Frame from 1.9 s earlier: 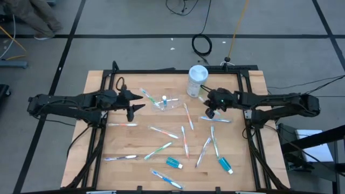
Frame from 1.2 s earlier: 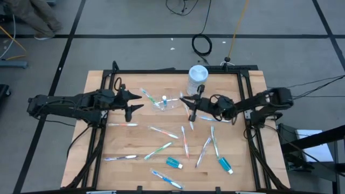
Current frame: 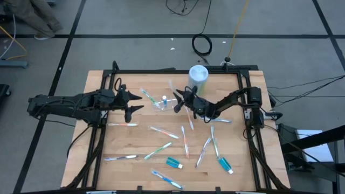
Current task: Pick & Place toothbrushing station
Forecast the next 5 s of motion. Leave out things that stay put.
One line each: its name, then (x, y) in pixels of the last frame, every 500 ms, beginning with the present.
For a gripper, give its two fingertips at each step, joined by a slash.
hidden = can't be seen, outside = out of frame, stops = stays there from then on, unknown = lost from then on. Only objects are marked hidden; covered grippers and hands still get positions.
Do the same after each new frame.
blue wrapped toothbrush: (216, 119) (216, 119) (216, 119) (216, 119) (216, 119) (216, 119) (215, 119) (214, 120) (210, 118) (205, 114) (201, 109)
robot's left gripper: (142, 98)/(144, 106) (142, 99)/(144, 106) (142, 99)/(144, 106) (142, 99)/(144, 106) (142, 99)/(144, 106) (143, 98)/(144, 106) (145, 110)/(142, 119) (146, 107)/(144, 115) (146, 106)/(144, 115) (146, 107)/(144, 115) (145, 93)/(147, 100)
robot's right gripper: (173, 93)/(176, 90) (176, 100)/(178, 95) (189, 110)/(190, 105) (203, 116)/(205, 111) (209, 117)/(210, 112) (210, 122)/(212, 118) (210, 122)/(211, 120) (207, 120)/(207, 120) (204, 118)/(204, 117) (196, 106)/(196, 106) (196, 107)/(196, 107)

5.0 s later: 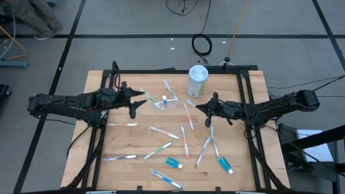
blue wrapped toothbrush: (201, 109) (199, 110) (197, 111) (195, 112) (191, 115) (186, 115) (182, 115) (177, 115) stops
robot's left gripper: (145, 93)/(147, 100) (151, 101)/(152, 109) (152, 99)/(153, 107) (153, 101)/(153, 110) (152, 99)/(152, 108) (162, 107)/(162, 115) (171, 110)/(171, 118) (173, 110)/(172, 119) (173, 110)/(172, 119) (173, 112)/(172, 117) (173, 114)/(173, 115)
robot's right gripper: (196, 107)/(196, 107) (196, 107)/(196, 107) (195, 109)/(195, 109) (190, 109)/(190, 109) (186, 113)/(186, 113) (185, 112)/(185, 112) (179, 112)/(179, 112) (173, 114)/(173, 114) (173, 113)/(173, 113) (173, 113)/(173, 113) (174, 117)/(174, 116)

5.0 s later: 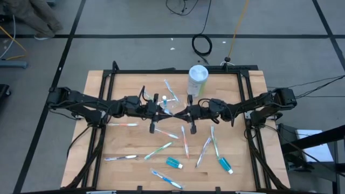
blue wrapped toothbrush: (177, 116) (176, 116) (170, 112) (163, 108) (154, 100) (153, 96) (153, 97) (152, 98) stops
robot's left gripper: (173, 114)/(173, 115) (172, 115)/(172, 116) (172, 115)/(172, 115) (165, 110)/(165, 110) (153, 97)/(154, 98) (153, 92)/(153, 93) (152, 95)/(152, 96) (151, 95)/(151, 96) (152, 96)/(152, 97) (151, 96)/(152, 98) (152, 98)/(153, 100)
robot's right gripper: (174, 117)/(174, 116) (178, 122)/(177, 116) (192, 124)/(191, 119) (191, 123)/(191, 119) (185, 111)/(185, 106) (185, 108)/(186, 103) (186, 111)/(186, 106) (195, 124)/(195, 120) (190, 116)/(190, 111) (188, 104)/(189, 99) (188, 104)/(189, 99)

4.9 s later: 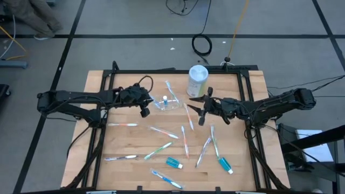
robot's left gripper: (152, 98)/(153, 100) (151, 97)/(152, 99) (147, 93)/(148, 95) (146, 92)/(148, 97) (139, 93)/(142, 99) (137, 100)/(140, 105) (143, 104)/(145, 110) (146, 113)/(147, 118) stops
robot's right gripper: (188, 104)/(189, 99) (188, 104)/(189, 99) (188, 104)/(189, 99) (188, 104)/(189, 99) (189, 106)/(190, 101) (196, 124)/(196, 119) (201, 131)/(201, 127) (198, 120)/(198, 116) (188, 112)/(191, 107) (187, 112)/(190, 108) (184, 110)/(187, 105)

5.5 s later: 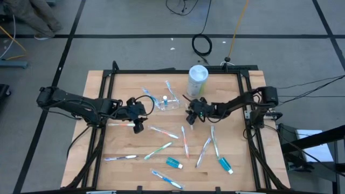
orange wrapped toothbrush: (189, 117) (198, 115) (189, 112) (181, 103) (174, 94) (174, 92) (173, 93) (172, 95) stops
robot's right gripper: (186, 111)/(188, 108) (192, 111)/(192, 110) (184, 109)/(184, 109) (177, 98)/(177, 98) (170, 90)/(170, 90) (171, 87)/(171, 87) (169, 88)/(169, 88) (171, 90)/(171, 90) (175, 91)/(176, 89) (181, 109)/(183, 105) (190, 130)/(190, 125)

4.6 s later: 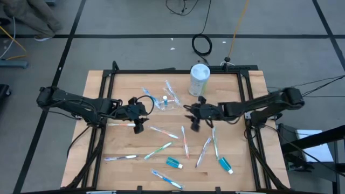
robot's left gripper: (148, 113)/(149, 119) (146, 118)/(147, 123) (138, 132)/(138, 138) (136, 144)/(135, 150) (134, 149)/(133, 154) (133, 143)/(134, 149) (129, 123)/(130, 129) (159, 127)/(159, 132) (161, 128)/(161, 133) (160, 131)/(160, 133) (163, 128)/(163, 128)
robot's right gripper: (185, 116)/(186, 111) (190, 131)/(190, 126) (190, 132)/(190, 128) (190, 132)/(190, 128) (190, 129)/(190, 125) (189, 129)/(189, 124) (188, 125)/(188, 120) (188, 123)/(188, 119) (187, 123)/(187, 118) (183, 120)/(184, 116) (177, 127)/(177, 123)

